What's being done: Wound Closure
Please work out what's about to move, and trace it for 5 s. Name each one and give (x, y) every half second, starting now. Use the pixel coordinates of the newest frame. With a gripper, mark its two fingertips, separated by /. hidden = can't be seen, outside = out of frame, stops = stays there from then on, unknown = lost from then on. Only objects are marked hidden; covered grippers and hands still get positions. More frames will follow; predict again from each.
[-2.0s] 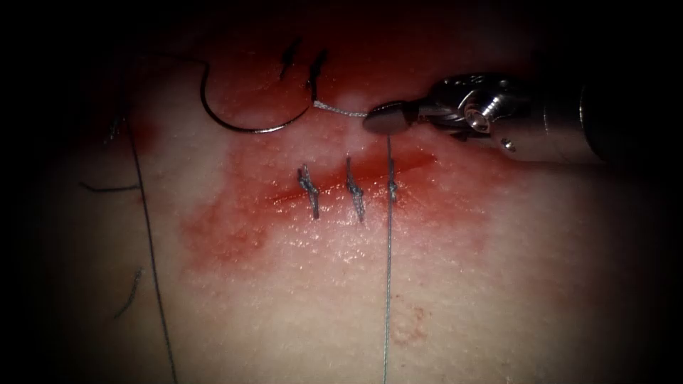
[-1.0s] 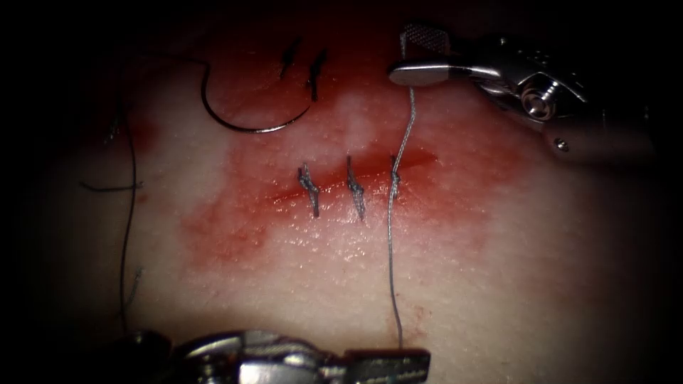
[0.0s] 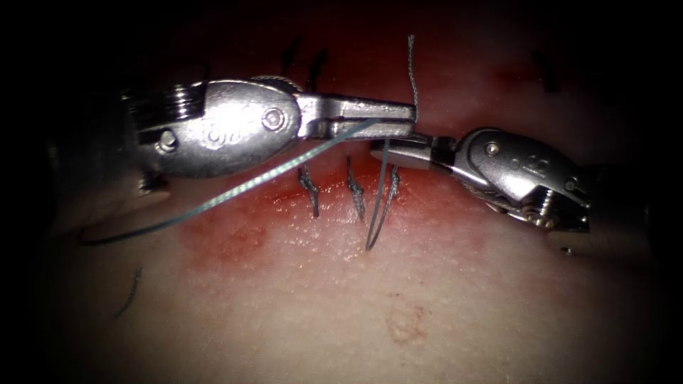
long teal suture thread: (251, 181) (248, 144) (244, 144) (245, 176) (254, 199) (265, 200) (274, 195) (280, 192) (281, 192) (264, 188) (245, 161)
short teal suture tail: (412, 77) (414, 77) (414, 77) (439, 99) (445, 105) (444, 105) (445, 105) (447, 107) (442, 111) (425, 117) (410, 146)
left gripper: (415, 112)/(413, 129) (418, 77)/(417, 92) (379, 86)/(377, 99) (357, 123)/(356, 135) (380, 162)/(379, 175) (406, 159)/(405, 171) (425, 145)/(423, 156) (432, 134)/(431, 146) (430, 134)/(429, 147) (397, 128)/(396, 140) (365, 114)/(364, 127)
right gripper: (371, 145)/(370, 153) (301, 160)/(299, 171) (293, 164)/(292, 176) (334, 121)/(331, 134) (374, 97)/(363, 130) (415, 102)/(397, 124) (441, 105)/(421, 116) (437, 103)/(422, 110) (423, 109)/(415, 114) (403, 118)/(399, 125) (387, 145)/(381, 154)

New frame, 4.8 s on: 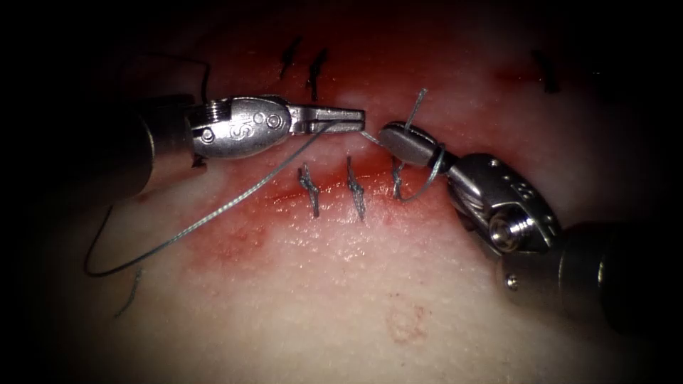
long teal suture thread: (243, 181) (247, 131) (254, 87) (265, 96) (271, 112) (272, 119) (270, 119) (267, 117) (272, 112) stops
short teal suture tail: (410, 124) (410, 181) (415, 229) (420, 241) (409, 250) (403, 257) (405, 260) (409, 261) (413, 254) stops
left gripper: (365, 114)/(364, 127) outside outside outside (378, 3)/(377, 13) (376, 1)/(375, 10) outside outside outside outside outside
right gripper: (385, 127)/(380, 137) (389, 171)/(383, 181) (396, 208)/(391, 218) (401, 220)/(396, 231) (390, 237)/(385, 247) (387, 248)/(380, 258) (407, 236)/(389, 272) (433, 220)/(401, 287) (410, 149)/(376, 208) (384, 126)/(352, 180) (365, 112)/(334, 163)

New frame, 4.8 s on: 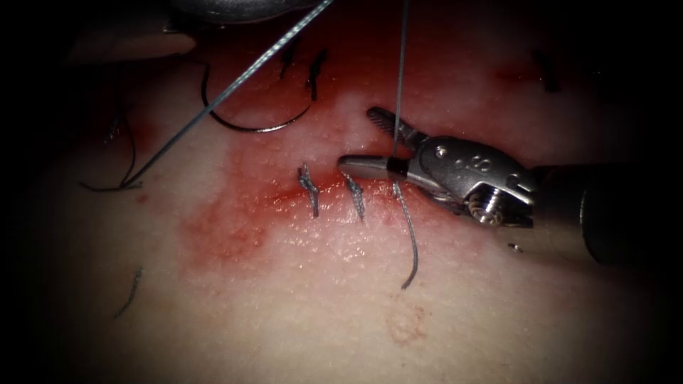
long teal suture thread: (272, 115) (272, 115) (272, 112) (254, 112) (221, 240) (197, 277) (208, 288) (251, 277) (245, 272) (261, 267) (261, 267)
left gripper: outside outside outside (443, 0)/(446, 13) (429, 213)/(433, 236) outside (330, 323)/(357, 383) (293, 241)/(322, 378) (291, 262)/(295, 371) (268, 287)/(259, 324) (367, 253)/(366, 318)
right gripper: (369, 112)/(338, 163) (359, 111)/(329, 162) (350, 110)/(319, 161) (339, 116)/(330, 133) (461, 117)/(439, 165) (554, 109)/(531, 166) (527, 100)/(504, 162) (523, 102)/(497, 166) (507, 109)/(482, 171) (504, 111)/(479, 174) (502, 117)/(477, 179)

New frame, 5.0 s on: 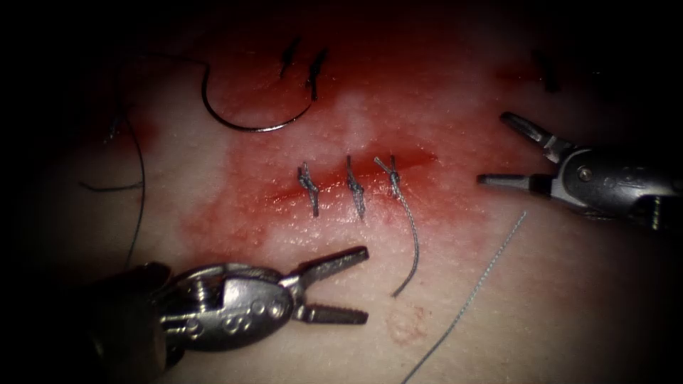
short teal suture tail: (412, 259) (412, 259) (412, 259) (405, 251) (397, 245) (386, 244) (376, 243) (377, 243) (377, 245) (378, 247) (326, 219)
left gripper: (367, 253)/(366, 318) (387, 261)/(385, 318) (407, 269)/(404, 319) (395, 256)/(394, 286) (384, 246)/(385, 259) (380, 246)/(380, 259) (376, 245)/(376, 258) (375, 245)/(376, 257) (372, 249)/(374, 261) (370, 253)/(371, 265) (312, 225)/(313, 238)
right gripper: (502, 117)/(477, 179) (505, 111)/(481, 179) (508, 105)/(485, 178) (475, 123)/(458, 198) (441, 140)/(430, 215) (402, 149)/(396, 216) (363, 157)/(363, 218) (352, 167)/(354, 227) (348, 173)/(349, 234) (344, 178)/(344, 240) (395, 175)/(390, 242)

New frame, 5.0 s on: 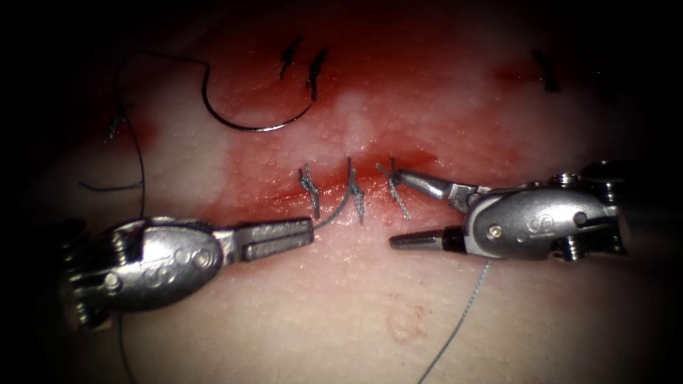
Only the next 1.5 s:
short teal suture tail: (326, 219) (226, 198) (235, 176) (239, 198)
left gripper: (312, 225)/(313, 238) (216, 201)/(218, 211) (207, 194)/(223, 260) (207, 227)/(224, 310)
right gripper: (395, 175)/(390, 242) (445, 153)/(434, 222) (443, 155)/(432, 225) (444, 157)/(433, 228)

